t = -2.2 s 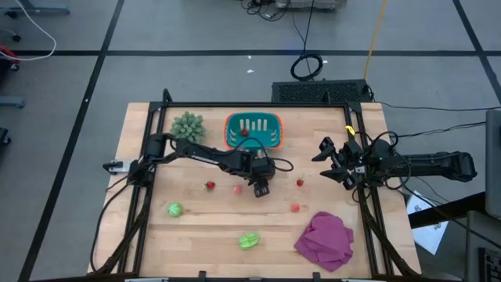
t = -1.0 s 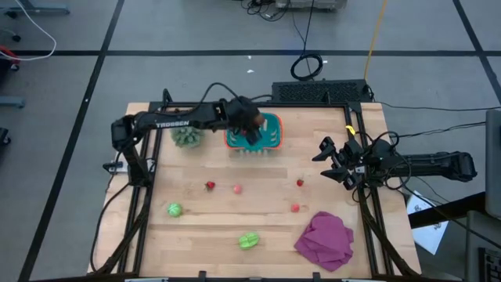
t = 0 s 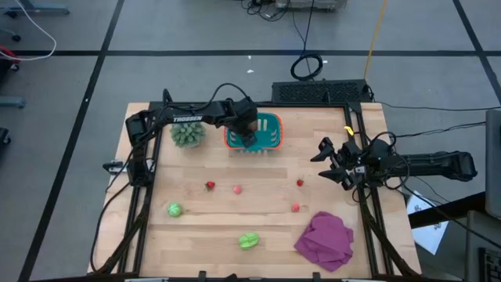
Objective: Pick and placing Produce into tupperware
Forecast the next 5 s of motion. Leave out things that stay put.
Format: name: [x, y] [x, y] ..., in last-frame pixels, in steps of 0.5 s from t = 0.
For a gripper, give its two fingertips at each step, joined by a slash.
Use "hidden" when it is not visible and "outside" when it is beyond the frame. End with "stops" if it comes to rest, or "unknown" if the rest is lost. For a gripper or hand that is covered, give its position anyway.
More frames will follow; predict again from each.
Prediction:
robot's left gripper: [246, 126]/[252, 136] [244, 128]/[250, 137] [244, 128]/[250, 137] [243, 128]/[250, 136] [243, 125]/[251, 136] [246, 117]/[254, 128] [238, 156]/[243, 170] [215, 171]/[222, 184] [208, 174]/[215, 186] [208, 178]/[216, 189] [206, 180]/[214, 190]

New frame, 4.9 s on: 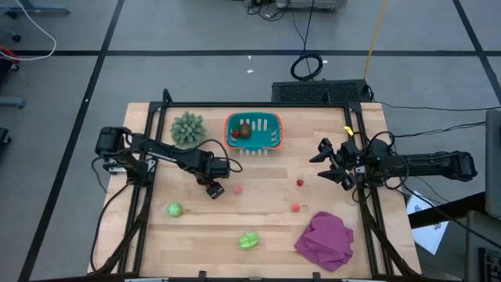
robot's left gripper: [206, 180]/[214, 190] [206, 181]/[212, 189] [212, 181]/[216, 187] [229, 148]/[233, 155] [245, 118]/[249, 125] [255, 120]/[258, 127] [256, 127]/[259, 133] [256, 129]/[260, 135] [260, 128]/[263, 134] [257, 131]/[260, 138] [256, 134]/[259, 140]

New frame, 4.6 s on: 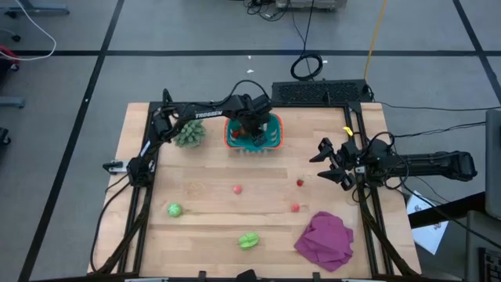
robot's left gripper: [257, 132]/[260, 138] [256, 133]/[260, 140] [257, 123]/[263, 133] [251, 115]/[256, 126] [221, 140]/[228, 152] [184, 185]/[191, 196] [172, 213]/[179, 225] [168, 204]/[175, 214] stops

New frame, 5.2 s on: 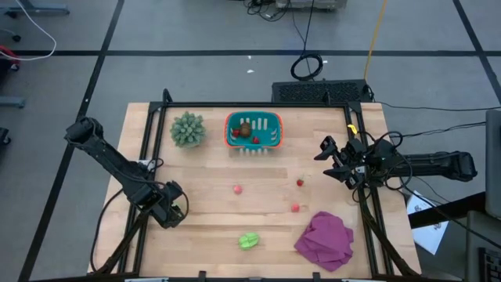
round green vegetable: hidden [175, 209] [175, 208] [175, 207] [175, 207] [175, 206] [175, 206] [176, 204] [185, 200] [212, 160] [241, 129]
robot's left gripper: [169, 203]/[176, 212] [168, 201]/[178, 213] [165, 204]/[176, 215] [167, 207]/[177, 217] [168, 206]/[179, 217] [170, 205]/[181, 215] [172, 204]/[182, 214] [172, 206]/[179, 213] [185, 202]/[191, 210] [209, 162]/[216, 170] [241, 124]/[247, 133]

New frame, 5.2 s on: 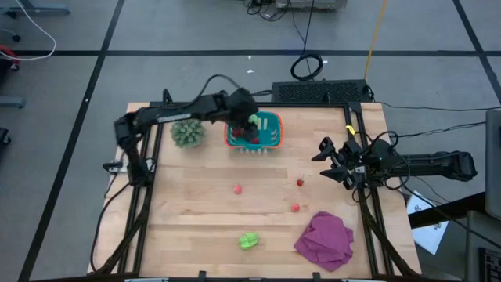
round green vegetable: [253, 121] hidden hidden hidden hidden hidden hidden hidden hidden [267, 131] [267, 131]
robot's left gripper: [251, 118]/[257, 127] [253, 118]/[258, 125] [250, 126]/[256, 133] [251, 132]/[256, 139] [253, 131]/[257, 139] [254, 131]/[258, 138] [253, 129]/[259, 140] [256, 119]/[263, 132] [235, 109]/[243, 126] [209, 133]/[218, 154] [197, 149]/[206, 171]
robot's right gripper: [321, 171]/[313, 159] [319, 172]/[311, 160] [318, 172]/[311, 161] [318, 173]/[310, 161] [317, 173]/[309, 162] [317, 173]/[309, 162] [316, 173]/[309, 162] [317, 173]/[309, 161] [318, 174]/[310, 162] [302, 170]/[299, 157] [294, 168]/[296, 158]

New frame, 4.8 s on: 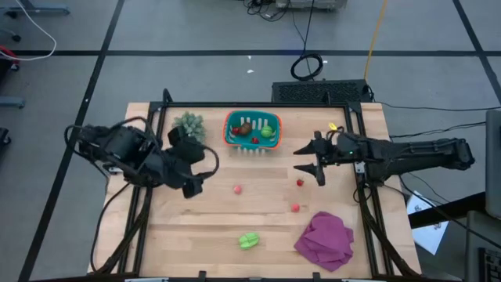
robot's left gripper: [206, 148]/[213, 171] [186, 148]/[197, 168] [184, 151]/[195, 170] stops
robot's right gripper: [293, 166]/[293, 154] [299, 172]/[302, 163] [301, 181]/[306, 172] [298, 184]/[303, 175] [298, 185]/[303, 177] [297, 185]/[302, 177] [297, 184]/[303, 176] [298, 183]/[303, 177] [298, 181]/[302, 176] [296, 177]/[299, 172] [299, 180]/[302, 176]

